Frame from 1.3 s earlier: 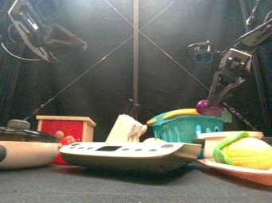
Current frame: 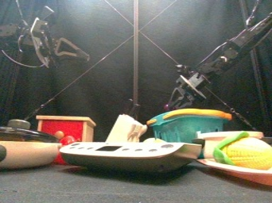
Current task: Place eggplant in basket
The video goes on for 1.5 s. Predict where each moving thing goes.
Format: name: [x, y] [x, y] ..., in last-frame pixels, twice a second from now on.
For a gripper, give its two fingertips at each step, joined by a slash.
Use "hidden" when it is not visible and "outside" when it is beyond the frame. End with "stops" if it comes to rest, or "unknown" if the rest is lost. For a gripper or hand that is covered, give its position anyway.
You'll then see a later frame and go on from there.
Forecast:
right gripper: [168, 111]/[176, 114] [168, 120]/[179, 123] [166, 118]/[182, 123] [165, 115]/[182, 120]

